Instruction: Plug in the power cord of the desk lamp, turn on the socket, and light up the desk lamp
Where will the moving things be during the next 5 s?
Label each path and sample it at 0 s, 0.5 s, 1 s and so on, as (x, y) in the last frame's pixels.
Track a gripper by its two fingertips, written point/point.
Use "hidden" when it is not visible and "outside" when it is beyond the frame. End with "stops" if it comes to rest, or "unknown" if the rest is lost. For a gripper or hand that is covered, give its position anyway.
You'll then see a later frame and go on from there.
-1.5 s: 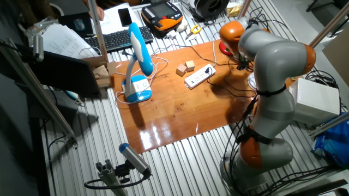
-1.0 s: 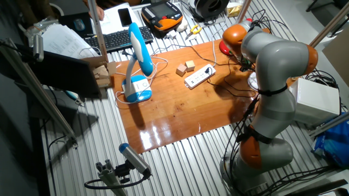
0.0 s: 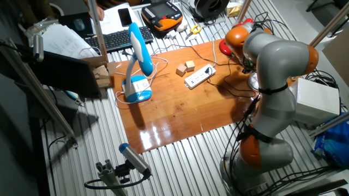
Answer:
gripper: (251, 72)/(251, 72) (251, 72)/(251, 72) (250, 72)/(250, 72) (250, 72)/(250, 72) (250, 72)/(250, 72) (250, 72)/(250, 72) (249, 72)/(249, 72) (248, 73)/(248, 73) (245, 72)/(245, 72) (244, 72)/(244, 72) (242, 73)/(242, 73)

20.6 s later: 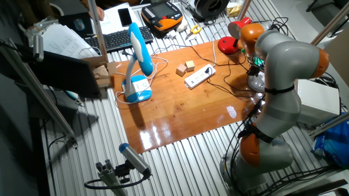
gripper: (254, 76)/(254, 76) (252, 75)/(252, 75) (246, 73)/(246, 73) (239, 73)/(239, 73) (238, 72)/(238, 72) (238, 72)/(238, 72) (238, 72)/(238, 72) (232, 67)/(232, 67) (226, 69)/(226, 69) (223, 73)/(223, 73) (225, 76)/(225, 76)

